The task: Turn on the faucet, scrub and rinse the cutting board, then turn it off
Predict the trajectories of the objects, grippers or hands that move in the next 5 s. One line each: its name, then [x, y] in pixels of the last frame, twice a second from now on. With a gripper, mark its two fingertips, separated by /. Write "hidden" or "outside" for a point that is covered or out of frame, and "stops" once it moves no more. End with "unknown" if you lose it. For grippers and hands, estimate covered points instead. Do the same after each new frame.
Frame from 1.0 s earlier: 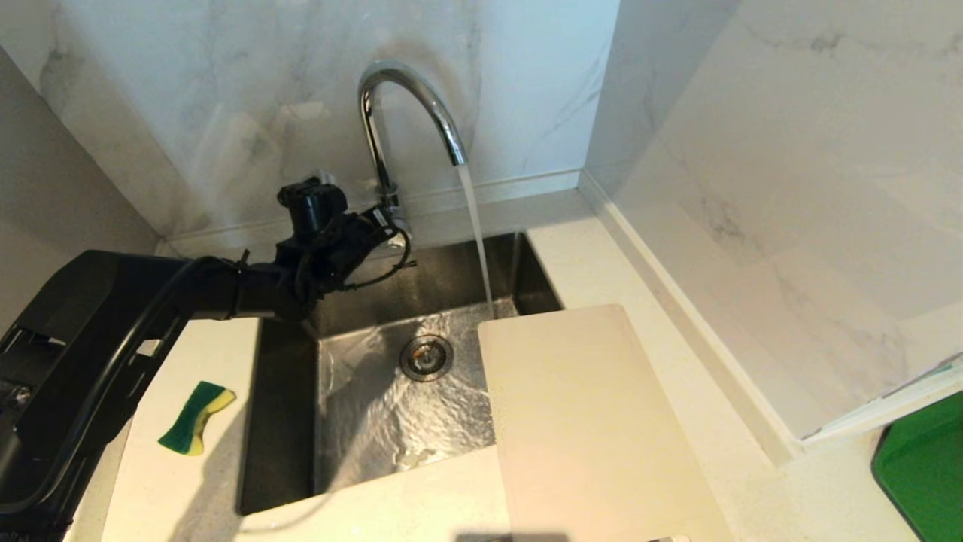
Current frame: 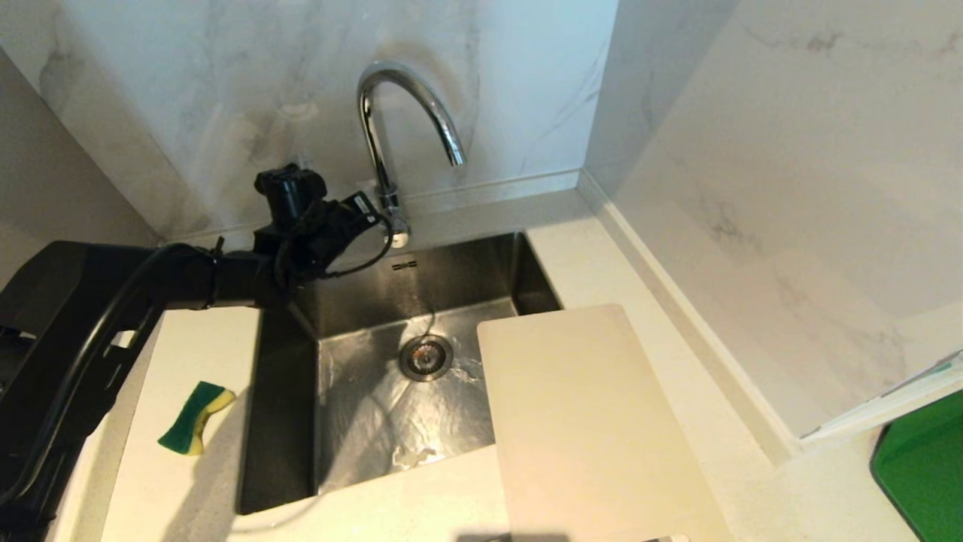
robot's left gripper: [345, 212]/[346, 211] [324, 171]/[325, 170] [268, 130]/[269, 129] [184, 141]/[185, 140] [95, 195]/[96, 194] [67, 293]/[68, 293] [78, 395]/[79, 394] [86, 490]/[87, 490] outside outside outside

